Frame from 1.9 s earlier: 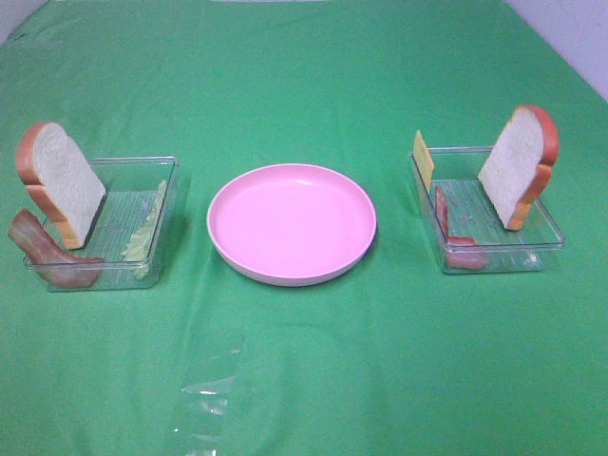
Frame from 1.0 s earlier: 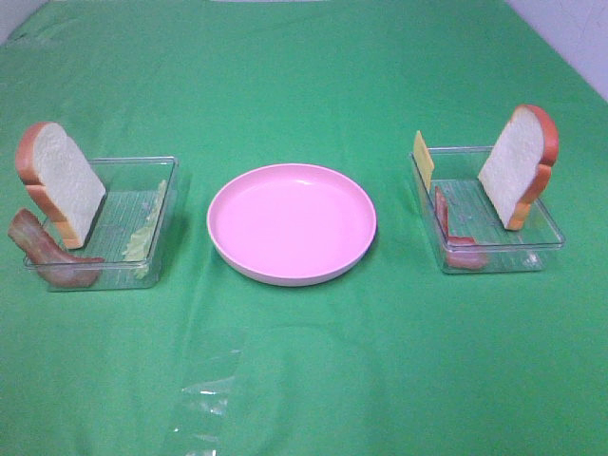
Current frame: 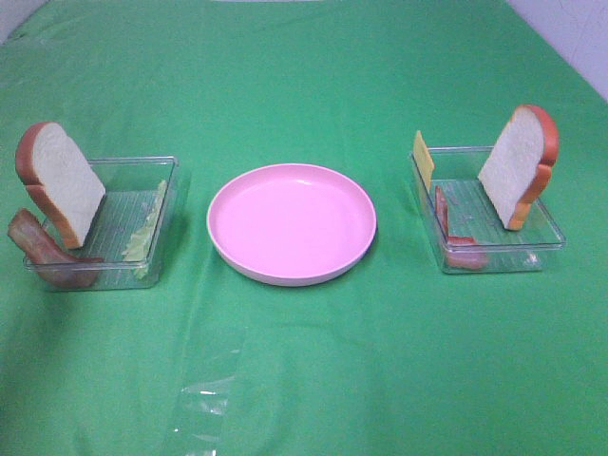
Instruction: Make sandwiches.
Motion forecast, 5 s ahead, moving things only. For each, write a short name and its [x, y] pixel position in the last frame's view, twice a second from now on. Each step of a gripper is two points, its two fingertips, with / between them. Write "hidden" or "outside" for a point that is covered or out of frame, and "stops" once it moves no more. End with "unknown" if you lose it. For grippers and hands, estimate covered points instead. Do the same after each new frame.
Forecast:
white bread slice: [60, 184] [60, 184] [60, 184] [60, 184] [62, 161] [68, 104] [74, 47] [185, 29] [327, 138] [323, 182] [317, 195]
left gripper: outside [0, 141]/[35, 133] [5, 179]/[82, 171] [24, 170]/[69, 167] [36, 165]/[62, 164] outside outside outside [302, 114]/[325, 115] [302, 158]/[324, 161] [296, 170]/[318, 173]

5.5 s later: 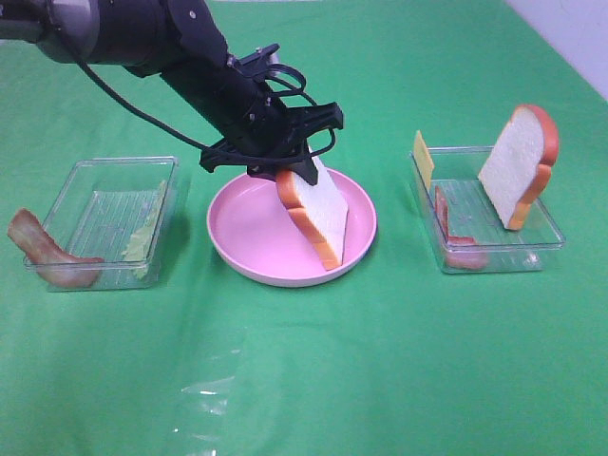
white bread slice: [313, 206] [303, 214] [293, 222] [285, 228] stops
pale green lettuce leaf: [145, 231] [145, 231] [145, 231] [145, 231] [145, 231] [145, 231] [145, 231] [145, 231] [143, 231] [156, 177] [169, 123]
left gripper: [291, 181]/[313, 184] [240, 136]/[288, 142] [190, 91]/[262, 99] [146, 65]/[239, 75] [133, 121]/[225, 128] [119, 177]/[211, 180] [114, 212]/[196, 213] [126, 215]/[180, 215] [142, 215]/[163, 215] [147, 160]/[161, 161] [152, 105]/[159, 107]

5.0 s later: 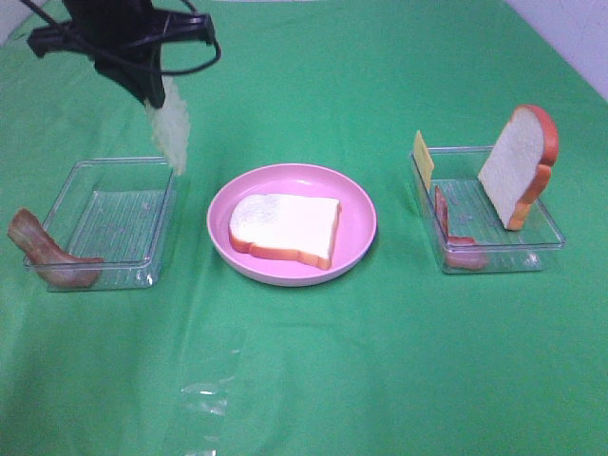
pale green lettuce leaf: [169, 123] [204, 77] [313, 187] [310, 200] [306, 213] [298, 223] stops
left gripper: [152, 105]/[159, 107] [190, 57]/[196, 59] [302, 167]/[309, 169] [293, 178]/[300, 180] [285, 189]/[291, 190] [251, 188]/[311, 192] [232, 141]/[311, 152] [166, 96]/[249, 104] [28, 119]/[114, 126] [0, 197]/[39, 200] [0, 218]/[54, 217]

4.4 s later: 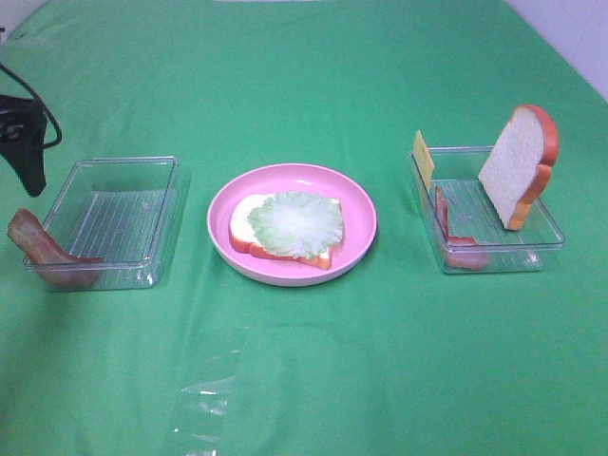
bacon strip: [49, 255] [49, 255] [49, 255] [49, 255] [49, 255] [49, 255] [50, 255] [53, 254] [55, 226] [94, 160] [213, 121]
left gripper: [0, 192]/[36, 196] [0, 218]/[52, 217] [0, 207]/[61, 207] [0, 220]/[71, 218] [0, 239]/[80, 234] [1, 245]/[80, 237] [15, 247]/[54, 241] [32, 240]/[39, 238] [40, 209]/[47, 208] [88, 142]/[95, 143] [205, 102]/[212, 102]

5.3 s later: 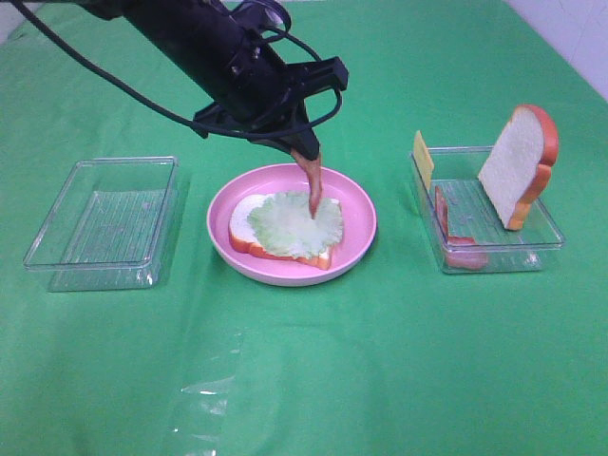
bacon strip: [310, 173] [317, 218] [293, 224] [286, 227] stops
left gripper: [306, 158]/[313, 159] [299, 200]/[306, 201] [260, 211]/[267, 213] [230, 187]/[305, 193] [176, 155]/[255, 182] outside outside outside outside outside outside

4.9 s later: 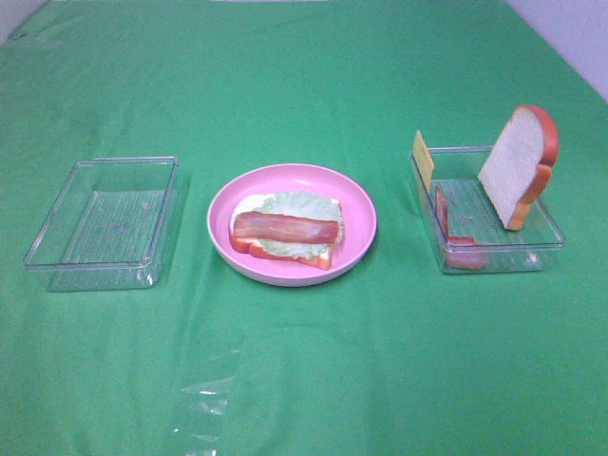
right gripper: outside outside outside outside outside [567, 208]/[606, 209] [519, 154]/[606, 148] [447, 175]/[544, 165] [433, 192]/[508, 184] [435, 205]/[481, 200] [436, 219]/[454, 216]

